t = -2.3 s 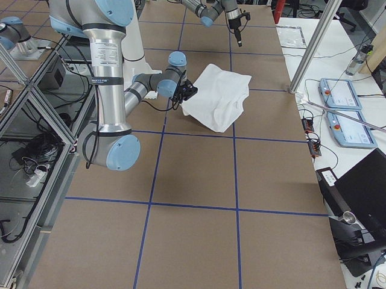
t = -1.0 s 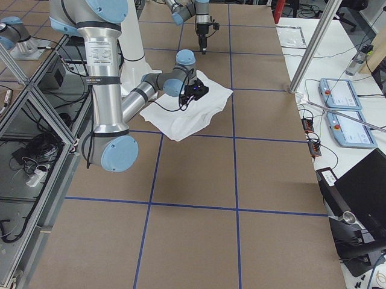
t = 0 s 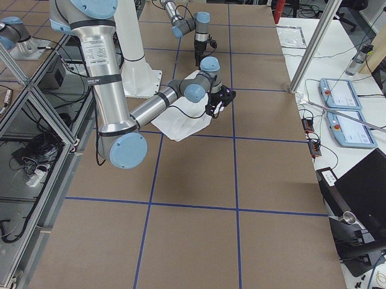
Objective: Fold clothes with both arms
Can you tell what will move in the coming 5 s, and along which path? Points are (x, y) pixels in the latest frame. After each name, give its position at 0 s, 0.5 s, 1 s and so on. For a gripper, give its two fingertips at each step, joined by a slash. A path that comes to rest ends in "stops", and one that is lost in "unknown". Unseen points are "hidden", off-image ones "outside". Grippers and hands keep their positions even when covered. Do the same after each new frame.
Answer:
white cloth: (186, 105) (186, 105) (187, 104) (199, 96) (210, 89) (221, 81) (228, 82) (233, 82) stops
robot's left gripper: (197, 67)/(200, 71) (196, 70)/(198, 72) (195, 71)/(196, 74) (197, 72)/(197, 72) (214, 61)/(214, 61) (248, 56)/(248, 56) (265, 58)/(265, 58) (258, 52)/(259, 54) (249, 48)/(250, 49) (245, 45)/(246, 46) (243, 45)/(244, 46)
robot's right gripper: (223, 106)/(213, 116) (224, 107)/(214, 118) (224, 109)/(214, 119) (224, 109)/(214, 120) (224, 110)/(214, 120) (223, 107)/(213, 117) (221, 98)/(212, 108) (217, 87)/(209, 98) (211, 76)/(206, 87) (203, 75)/(205, 85) (196, 78)/(200, 86)

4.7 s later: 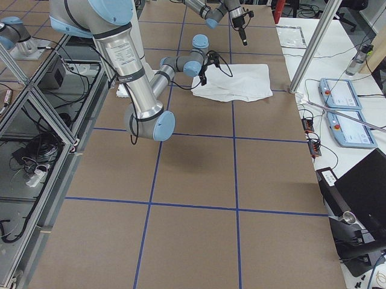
robot's right gripper: (199, 76)/(203, 85) (195, 79)/(200, 86) (194, 83)/(197, 87) (194, 87)/(194, 87) (192, 90)/(192, 90) (191, 88)/(192, 91) (197, 80)/(194, 91) (201, 85)/(193, 95) (200, 87)/(192, 95) (201, 88)/(193, 96) (201, 90)/(195, 96)

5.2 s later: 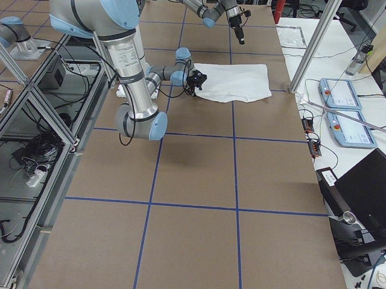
white cloth: (231, 82) (232, 82) (232, 82) (232, 82) (227, 84) (223, 86) (223, 86) (222, 87) (222, 87) (221, 87) (218, 87)
robot's left gripper: (241, 45)/(243, 45) (241, 44)/(243, 45) (241, 44)/(243, 45) (238, 45)/(240, 45) (214, 50)/(217, 48) (191, 62)/(194, 63) (180, 68)/(183, 70) (180, 69)/(183, 71) (181, 69)/(184, 71) (182, 71)/(182, 71) (180, 65)/(180, 65)
robot's right gripper: (201, 90)/(195, 96) (200, 90)/(197, 93) (199, 91)/(198, 91) (197, 88)/(197, 89) (190, 87)/(190, 87) (187, 89)/(186, 89) (186, 89)/(186, 89) (186, 89)/(185, 89) (186, 89)/(185, 89) (186, 88)/(185, 89) (180, 87)/(180, 87)

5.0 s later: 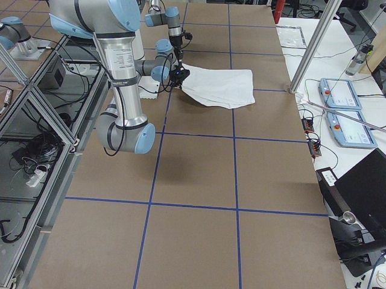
white cloth: (218, 87) (215, 86) (214, 87) (218, 88) (222, 89) (225, 90) stops
robot's left gripper: (180, 65)/(180, 65) (177, 54)/(177, 54) (197, 51)/(197, 51) (218, 52)/(218, 52) (228, 58)/(228, 58) (240, 62)/(242, 63) (243, 59)/(246, 61) (241, 52)/(242, 54) (239, 37)/(237, 39) (239, 17)/(236, 20) (236, 6)/(233, 11)
robot's right gripper: (181, 87)/(181, 88) (176, 80)/(176, 80) (190, 75)/(190, 76) (211, 80)/(210, 81) (224, 86)/(223, 86) (249, 94)/(245, 98) (264, 95)/(257, 106) (264, 118)/(261, 132) (263, 145)/(265, 161) (255, 164)/(260, 182) (245, 173)/(249, 193)

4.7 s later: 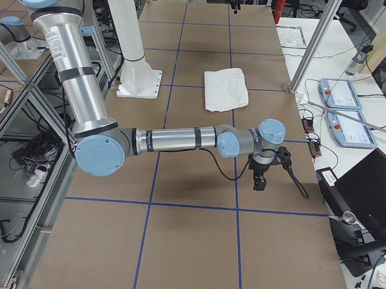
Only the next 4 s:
robot's left gripper: (238, 11)/(235, 15) (234, 6)/(230, 11) (230, 6)/(226, 11) outside/(226, 4) outside/(222, 1) stops
robot's right gripper: (251, 170)/(255, 188) (244, 174)/(247, 193) (235, 173)/(238, 193) (222, 174)/(225, 194) (217, 175)/(219, 195) (216, 177)/(217, 197) (217, 176)/(218, 196) (216, 180)/(217, 200) (217, 175)/(219, 195)

